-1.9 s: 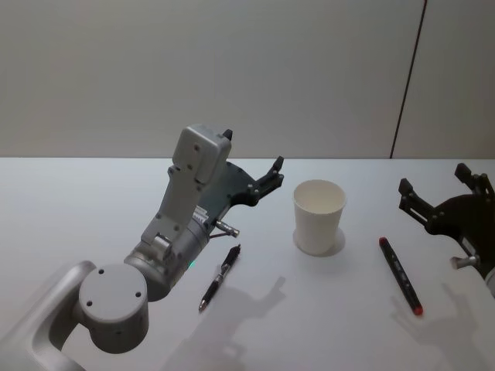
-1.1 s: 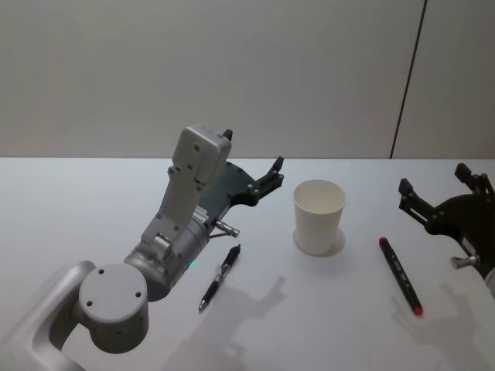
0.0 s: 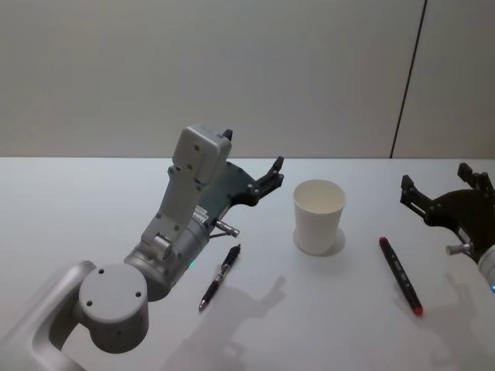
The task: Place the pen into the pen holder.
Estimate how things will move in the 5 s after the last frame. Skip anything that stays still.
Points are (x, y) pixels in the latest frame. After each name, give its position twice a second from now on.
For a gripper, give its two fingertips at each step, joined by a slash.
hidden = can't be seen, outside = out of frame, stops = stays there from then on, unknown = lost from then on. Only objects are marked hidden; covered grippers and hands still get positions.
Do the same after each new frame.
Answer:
black marker with red ends: (401, 276) (401, 276) (401, 276) (401, 276) (401, 276) (401, 276) (400, 276) (398, 272) (397, 243) (395, 214) (390, 177)
right gripper: (405, 177)/(463, 165) (394, 198)/(448, 187) (382, 220)/(434, 209) (370, 241)/(419, 232) (371, 256)/(420, 248) (374, 266)/(420, 260) (381, 269)/(409, 265) (389, 264)/(399, 262) (389, 237)/(400, 234) (389, 209)/(401, 207) (385, 172)/(397, 169)

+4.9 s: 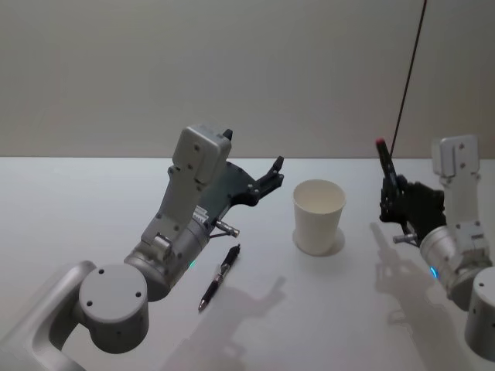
black marker with red ends: (393, 185) (379, 145) (349, 127) (336, 137) (322, 147) (311, 161) (306, 192) (304, 204) stops
right gripper: (387, 180)/(400, 177) (373, 139)/(386, 135) (343, 124)/(355, 118) (329, 134)/(341, 128) (316, 144)/(327, 138) (302, 153)/(316, 145) (290, 160)/(320, 146) (289, 157)/(329, 140) (299, 146)/(346, 129) (333, 131)/(383, 119) (372, 136)/(427, 131)

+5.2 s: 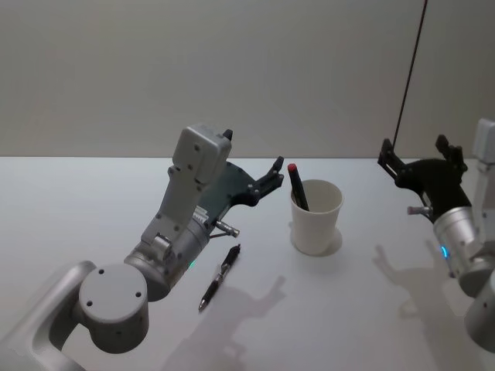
left gripper: (229, 131)/(281, 158) (229, 131)/(281, 158) (224, 152)/(275, 175) (219, 173)/(269, 192) (213, 199)/(261, 215) (204, 227)/(251, 240) (199, 246)/(245, 260) (196, 258)/(241, 273) (194, 266)/(238, 281) (193, 273)/(234, 288) (197, 280)/(221, 289)
right gripper: (387, 141)/(442, 137) (399, 150)/(455, 147) (401, 152)/(457, 148) stops

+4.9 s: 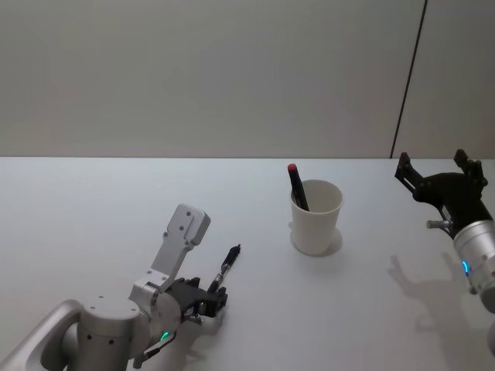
black and clear click pen: (220, 277) (215, 277) (212, 273) (210, 248) (208, 212) (211, 172) (240, 136) (285, 115) (313, 113) (319, 113) (325, 113)
left gripper: (196, 279)/(224, 289) (200, 284)/(212, 287) (200, 281)/(208, 282) (197, 260)/(206, 262) (194, 229)/(202, 231) (197, 192)/(206, 195) (222, 156)/(231, 161) (261, 135)/(271, 143) (287, 131)/(296, 141) (292, 131)/(301, 141) (297, 131)/(307, 141)
right gripper: (405, 154)/(460, 151) (405, 154)/(460, 151) (405, 154)/(460, 151) (405, 154)/(460, 151) (405, 154)/(460, 151) (405, 154)/(460, 151) (405, 154)/(460, 151) (405, 154)/(460, 151) (405, 154)/(460, 151) (398, 150)/(453, 145) (392, 145)/(446, 139)

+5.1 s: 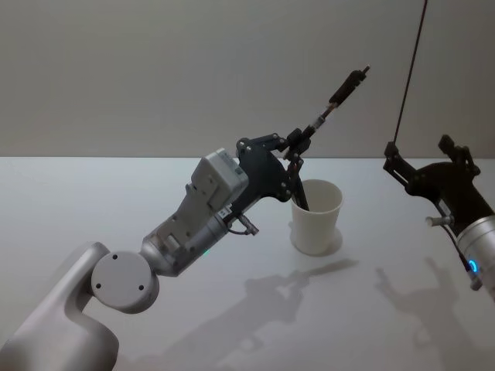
left gripper: (299, 131)/(308, 141) (299, 131)/(308, 141) (299, 131)/(308, 141) (299, 131)/(308, 141) (299, 131)/(308, 141) (299, 131)/(308, 141) (299, 131)/(308, 141) (298, 129)/(309, 142) (297, 126)/(313, 143) (296, 123)/(317, 144) (288, 115)/(326, 152)
right gripper: (391, 145)/(445, 138) (384, 132)/(434, 124) (379, 121)/(421, 117) (365, 111)/(403, 111) (351, 100)/(384, 104) (347, 93)/(373, 95) (342, 85)/(362, 87) (342, 80)/(355, 80) (344, 79)/(355, 77) (347, 78)/(356, 75) (348, 76)/(356, 72)

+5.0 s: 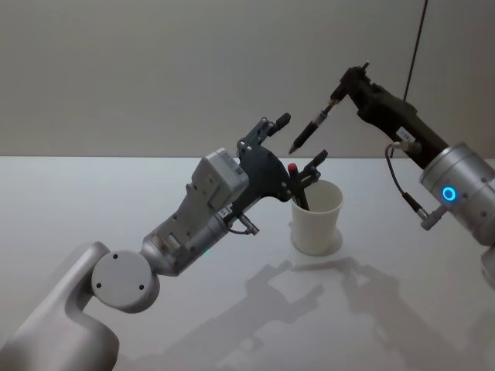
black and clear click pen: (329, 107) (332, 107) (349, 110) (357, 129) (355, 141) (312, 204) (310, 206) stops
right gripper: (348, 76)/(356, 72) (350, 74)/(358, 70) (361, 78)/(370, 74) (361, 98)/(370, 95) (358, 111)/(367, 108) (346, 111)/(371, 109) (338, 111)/(381, 107) (335, 109)/(385, 106) stops

